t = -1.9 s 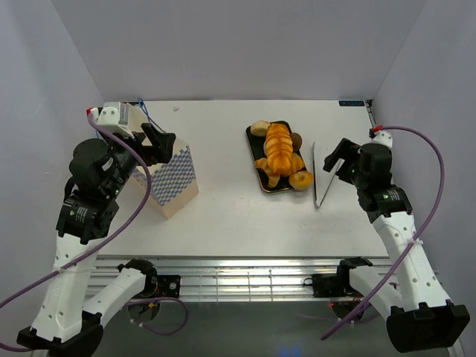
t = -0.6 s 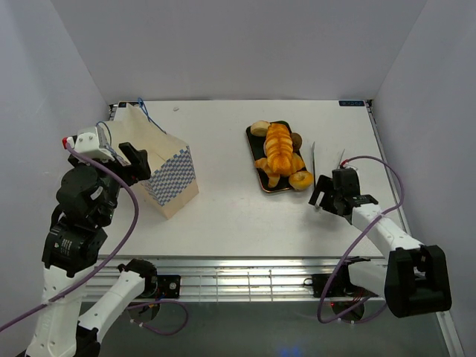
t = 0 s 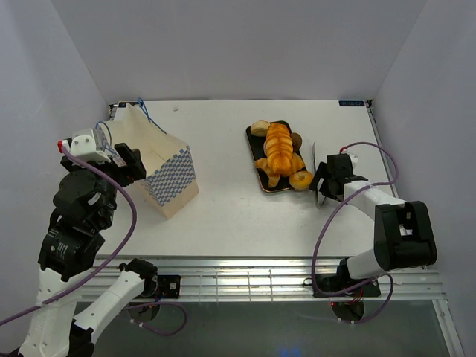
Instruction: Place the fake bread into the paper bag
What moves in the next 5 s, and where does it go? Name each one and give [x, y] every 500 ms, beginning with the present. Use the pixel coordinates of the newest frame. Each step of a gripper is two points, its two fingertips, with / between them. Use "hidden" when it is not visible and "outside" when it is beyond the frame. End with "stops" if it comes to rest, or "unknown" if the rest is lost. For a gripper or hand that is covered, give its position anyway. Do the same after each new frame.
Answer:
metal tongs: [324, 177] [331, 174] [331, 174] [332, 173] [332, 162] [330, 155] [311, 160] [305, 174] [304, 176] [305, 155] [308, 155]
robot's left gripper: [104, 156]/[136, 149] [103, 155]/[136, 148] [105, 154]/[138, 148] [106, 155]/[139, 150] [108, 158]/[140, 152] [108, 161]/[140, 155] [105, 171]/[136, 163] [109, 175]/[139, 166] [105, 180]/[135, 171] stops
robot's right gripper: [316, 188]/[338, 196] [322, 185]/[343, 194] [320, 178]/[342, 184] [325, 179]/[338, 182] [327, 167]/[341, 170] [325, 160]/[340, 163] [308, 168]/[319, 171] [302, 181]/[312, 184] [302, 183]/[308, 185] [305, 161]/[310, 162] [306, 161]/[316, 163]

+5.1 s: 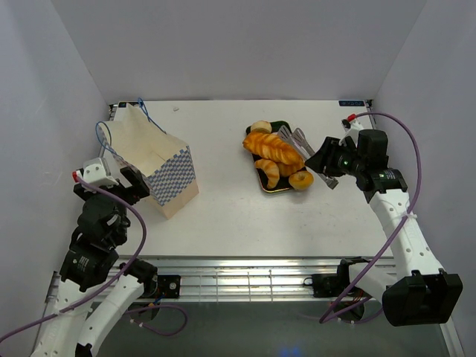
metal tongs: [308, 155] [318, 170] [309, 173] [306, 173] [304, 159] [298, 133] [271, 118] [220, 132] [199, 132] [191, 130] [196, 125]
long braided bread loaf: [272, 149] [272, 149] [272, 148] [271, 148] [263, 143] [250, 111] [210, 97] [153, 124] [141, 124] [137, 120] [138, 112]
robot's left gripper: [108, 180]/[137, 170] [114, 179]/[143, 170] [114, 179]/[143, 170] [113, 179]/[142, 170] [110, 180]/[139, 170] [104, 181]/[133, 170] [85, 183]/[113, 168] [79, 185]/[108, 169] [87, 186]/[116, 172] [92, 184]/[121, 171] [97, 179]/[126, 167]
robot's right gripper: [306, 162]/[316, 163] [312, 176]/[323, 178] [306, 180]/[316, 183] [305, 180]/[311, 182] [305, 166]/[309, 167] [305, 141]/[309, 142] [279, 129]/[283, 128] [228, 146]/[232, 142] [200, 147]/[205, 143] [198, 143]/[203, 140] [204, 139]/[209, 134]

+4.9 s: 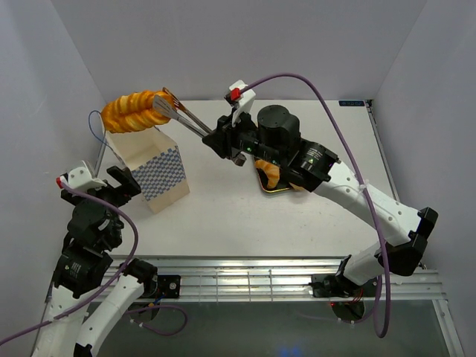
metal tongs: [196, 124] [200, 130] [185, 140] [178, 140] [182, 133] [199, 131] [223, 128] [243, 125] [255, 128] [277, 133] [294, 141]
long braided bread loaf: [137, 112] [147, 117] [139, 129] hidden hidden hidden hidden hidden hidden hidden hidden
robot's left gripper: [97, 180]/[126, 168] [111, 176]/[139, 164] [123, 173]/[150, 163] [129, 173]/[155, 164] [123, 166]/[150, 156] [120, 155]/[149, 142] [119, 170]/[146, 158] [119, 164]/[145, 152] [120, 167]/[141, 156] [133, 154]/[134, 153] [143, 152]/[143, 152]
robot's right gripper: [203, 138]/[209, 134] [207, 143]/[213, 139] [191, 154]/[196, 150] [180, 152]/[193, 142] [183, 149]/[196, 140] [206, 148]/[218, 140] [236, 142]/[247, 137] [245, 139]/[255, 136] [252, 138]/[262, 136] [274, 140]/[284, 139] [296, 150]/[304, 150]

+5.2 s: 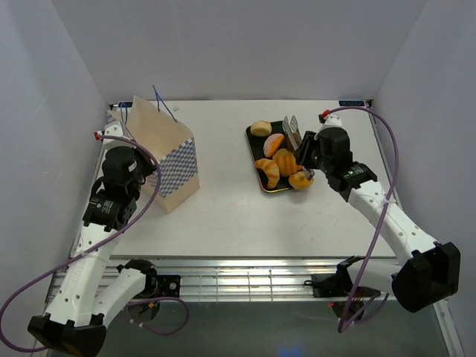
metal tongs: [298, 146] [301, 149] [300, 155] [300, 156] [301, 145] [283, 131] [251, 128] [215, 145] [201, 150] [209, 142] [243, 134]
blue checkered paper bag: [158, 153] [160, 155] [160, 155] [160, 155] [160, 155] [159, 156] [159, 156] [160, 157] [164, 163] [164, 166] [162, 168]
dark brown pastry: [294, 142] [294, 142] [294, 142] [295, 142] [291, 126] [261, 108] [214, 103] [172, 130] [162, 143] [165, 164] [166, 172]
robot's left gripper: [147, 153]/[147, 153] [152, 156]/[152, 156] [153, 159]/[153, 159] [141, 160]/[154, 156] [135, 163]/[152, 156] [136, 162]/[151, 155] [150, 159]/[150, 159] [151, 161]/[151, 161] [152, 166]/[152, 166] [149, 172]/[149, 172] [144, 176]/[144, 176]
robot's right gripper: [296, 152]/[304, 153] [299, 155]/[308, 157] [298, 161]/[309, 162] [299, 164]/[306, 165] [302, 150]/[309, 151] [293, 139]/[300, 138] [255, 138]/[261, 133] [221, 160]/[226, 154] [209, 162]/[216, 154] [212, 159]/[219, 150] [250, 144]/[261, 136]

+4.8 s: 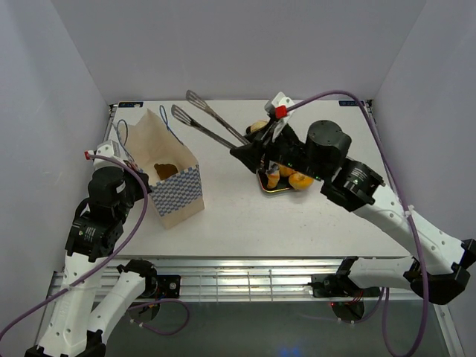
metal tongs: [222, 131] [278, 140] [283, 163] [287, 185] [288, 189] [286, 188] [288, 159] [270, 152] [221, 147] [196, 144] [202, 132]
curved golden croissant: [269, 171] [269, 171] [269, 171] [269, 171] [269, 171] [269, 170] [264, 141] [238, 136] [172, 136] [147, 138] [156, 160]
robot's right gripper: [230, 149]/[239, 138] [278, 149]/[290, 146] [285, 171]/[297, 169] [287, 196]/[298, 193] [286, 198]/[298, 195] [287, 196]/[294, 195] [287, 169]/[294, 167] [277, 162]/[282, 160] [235, 159]/[237, 155] [209, 158]/[212, 150] [210, 149]/[216, 138]

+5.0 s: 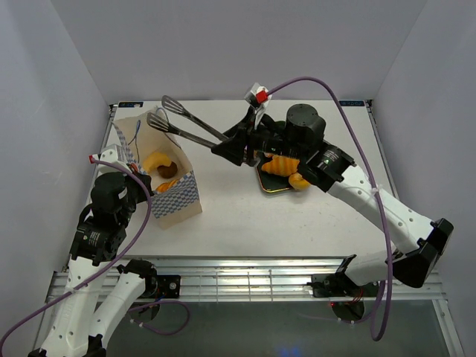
metal tongs: [202, 131] [231, 134] [266, 157] [303, 184] [311, 195] [313, 199] [311, 199] [311, 198] [315, 200] [318, 203] [314, 204]
robot's right gripper: [211, 148]/[218, 137] [238, 134]/[249, 125] [272, 177]/[283, 172] [302, 195]/[315, 194] [309, 202]/[323, 206] [305, 206]/[320, 211] [303, 201]/[317, 208] [304, 201]/[316, 206] [309, 202]/[321, 208] [313, 206]/[325, 212] [309, 209]/[320, 216]

